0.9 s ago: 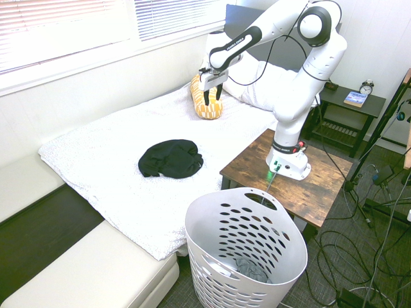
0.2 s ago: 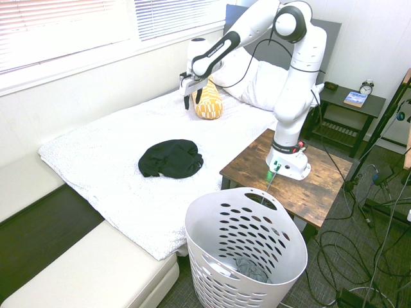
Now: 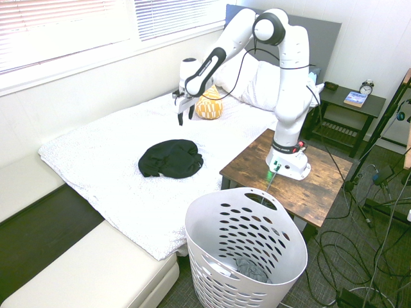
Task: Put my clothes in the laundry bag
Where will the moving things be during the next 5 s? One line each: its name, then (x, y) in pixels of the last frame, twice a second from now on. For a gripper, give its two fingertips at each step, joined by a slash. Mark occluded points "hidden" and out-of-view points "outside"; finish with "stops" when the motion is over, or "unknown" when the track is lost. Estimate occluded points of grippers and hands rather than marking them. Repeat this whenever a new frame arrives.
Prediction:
black garment: (171, 159) (171, 159) (171, 160) (171, 160) (171, 159) (168, 141) (165, 124) (171, 113) (202, 133) (232, 177) (238, 214)
robot gripper: (181, 125)/(190, 119) (178, 160)/(184, 151) (180, 164)/(186, 155) (182, 162)/(186, 157) (184, 160)/(186, 157) (176, 129)/(178, 126) (169, 98)/(171, 95) (174, 72)/(175, 70) (211, 85)/(210, 81) (243, 128)/(241, 122) (248, 154)/(246, 147)

